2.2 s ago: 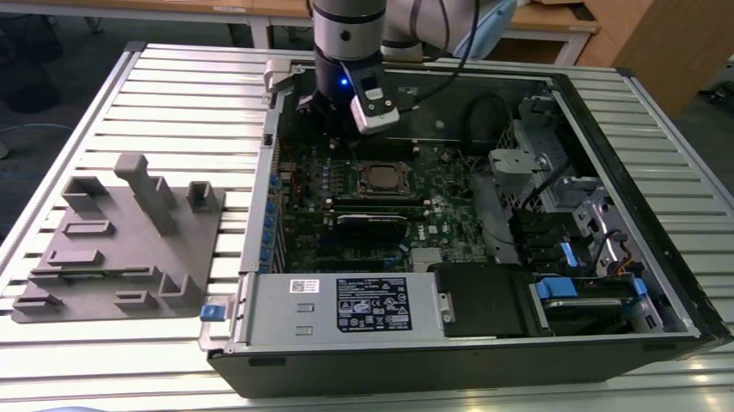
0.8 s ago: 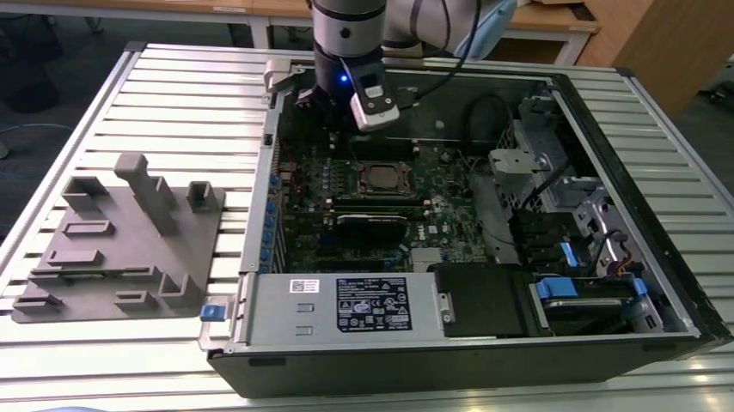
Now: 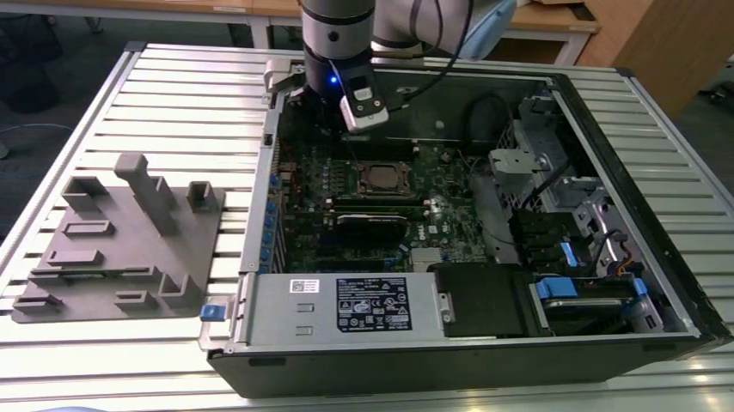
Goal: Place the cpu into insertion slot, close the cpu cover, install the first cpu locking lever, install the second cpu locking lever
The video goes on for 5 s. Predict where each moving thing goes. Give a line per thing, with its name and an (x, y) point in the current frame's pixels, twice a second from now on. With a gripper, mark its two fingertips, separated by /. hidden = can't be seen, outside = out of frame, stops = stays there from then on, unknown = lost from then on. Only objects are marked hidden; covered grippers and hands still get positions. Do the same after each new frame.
metal cpu locking lever: (352, 150) (352, 150) (352, 150) (354, 149) (358, 147) (375, 150) stops
gripper: (339, 150)/(339, 150) (339, 144)/(338, 144) (338, 141)/(338, 141) (342, 141)/(341, 141) (352, 142)/(352, 142) (361, 142)/(360, 142) (368, 142)/(368, 142) (372, 144)/(372, 144) (373, 146)/(373, 146) stops

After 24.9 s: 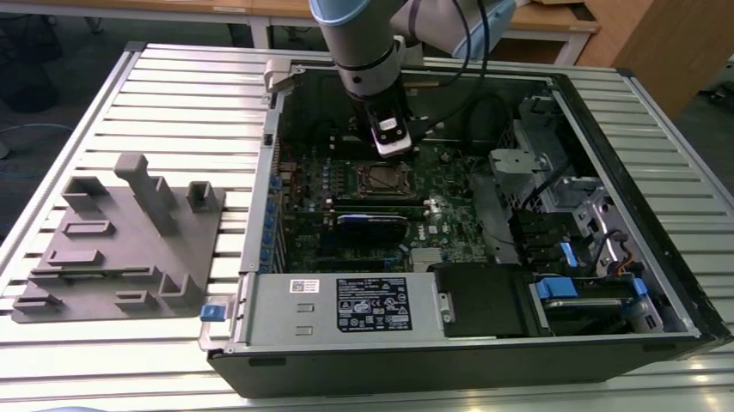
gripper: (397, 163)/(397, 163) (398, 159)/(397, 159) (398, 157)/(398, 157) (396, 158)/(395, 158) (389, 162)/(388, 162) stops

